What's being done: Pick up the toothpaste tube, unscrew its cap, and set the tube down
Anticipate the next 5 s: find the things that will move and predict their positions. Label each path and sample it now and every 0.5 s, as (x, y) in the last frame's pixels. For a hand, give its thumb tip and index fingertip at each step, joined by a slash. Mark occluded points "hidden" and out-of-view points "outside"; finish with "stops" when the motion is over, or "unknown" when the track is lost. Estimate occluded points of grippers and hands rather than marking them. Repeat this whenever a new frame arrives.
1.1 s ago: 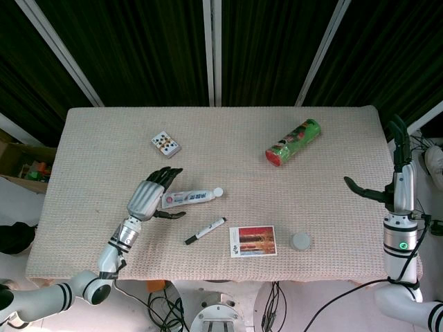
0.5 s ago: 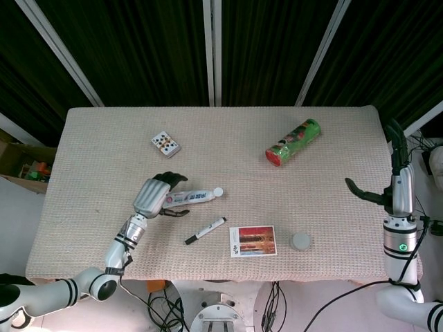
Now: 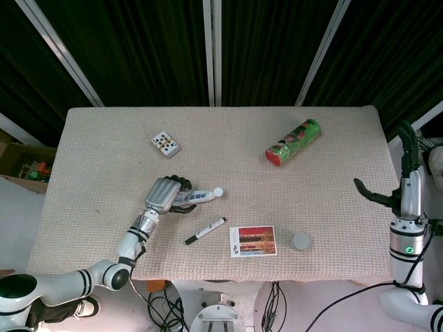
white toothpaste tube: (191, 197) (191, 197) (192, 199) (195, 198) (200, 196) (218, 194) (243, 191) (251, 187) (249, 184) stops
left robot hand: (196, 205)/(190, 187) (192, 205)/(186, 190) (187, 205)/(186, 191) (188, 204)/(188, 190) (193, 203)/(190, 190) (211, 203)/(206, 188) (236, 199)/(230, 185) (247, 196)/(240, 182) (248, 192)/(241, 178) stops
right robot hand: (354, 179)/(399, 127) (354, 179)/(399, 128) (356, 180)/(401, 129) (354, 181)/(397, 131) (351, 182)/(392, 132) (318, 187)/(342, 133) (269, 186)/(280, 134) (250, 183)/(258, 133) (246, 180)/(252, 133) (246, 178)/(250, 134) (249, 177)/(252, 133)

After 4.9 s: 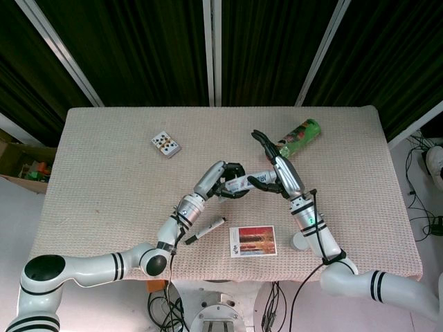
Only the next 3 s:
white toothpaste tube: (246, 183) (244, 184) (242, 186) (230, 186) (201, 181) (184, 199) (191, 178)
left robot hand: (248, 190)/(241, 176) (249, 190)/(241, 175) (250, 193)/(242, 177) (239, 192)/(231, 176) (210, 186)/(203, 172) (186, 207)/(183, 192) (163, 189)/(158, 148)
right robot hand: (248, 178)/(252, 133) (251, 176)/(251, 132) (247, 178)/(246, 135) (262, 175)/(263, 130) (301, 167)/(308, 116) (323, 172)/(335, 124) (325, 183)/(345, 137)

